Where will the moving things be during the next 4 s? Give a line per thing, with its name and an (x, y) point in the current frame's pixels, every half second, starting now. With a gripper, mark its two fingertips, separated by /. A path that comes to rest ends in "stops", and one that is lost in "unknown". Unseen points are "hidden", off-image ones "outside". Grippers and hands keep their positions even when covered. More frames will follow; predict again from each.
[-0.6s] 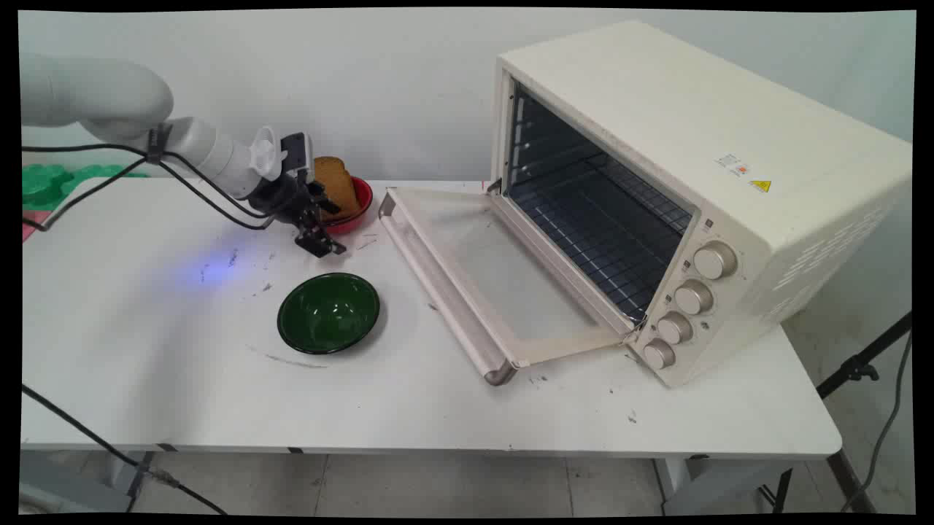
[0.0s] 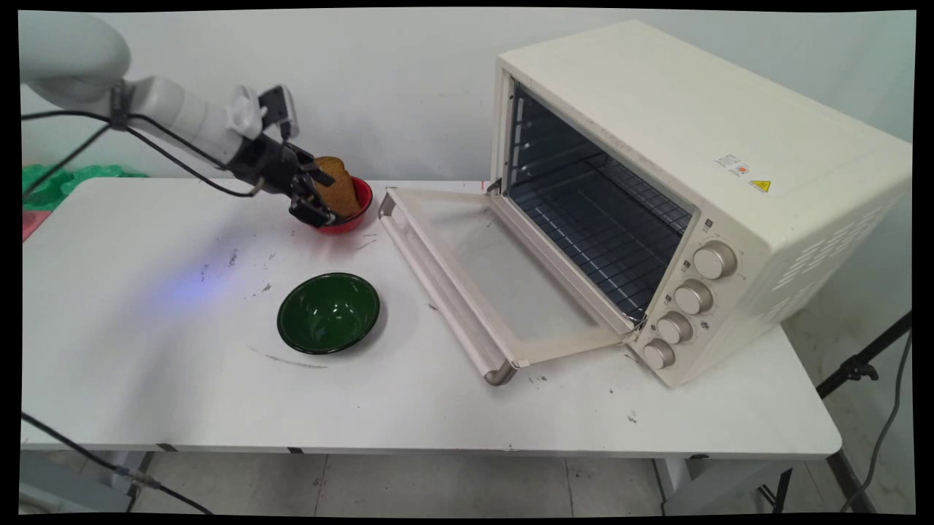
glass oven door with handle: (498, 273) (498, 273) (498, 273) (498, 273) (498, 273) (498, 273) (498, 273) (501, 263) (513, 245)
black robot gripper: (333, 220)/(331, 181) (337, 239)/(338, 209) (341, 258)/(344, 237) (350, 275)/(356, 263) (379, 289)/(391, 282) (412, 304)/(420, 298) (425, 310)/(434, 304) (437, 302)/(444, 296) (459, 273)/(466, 267)

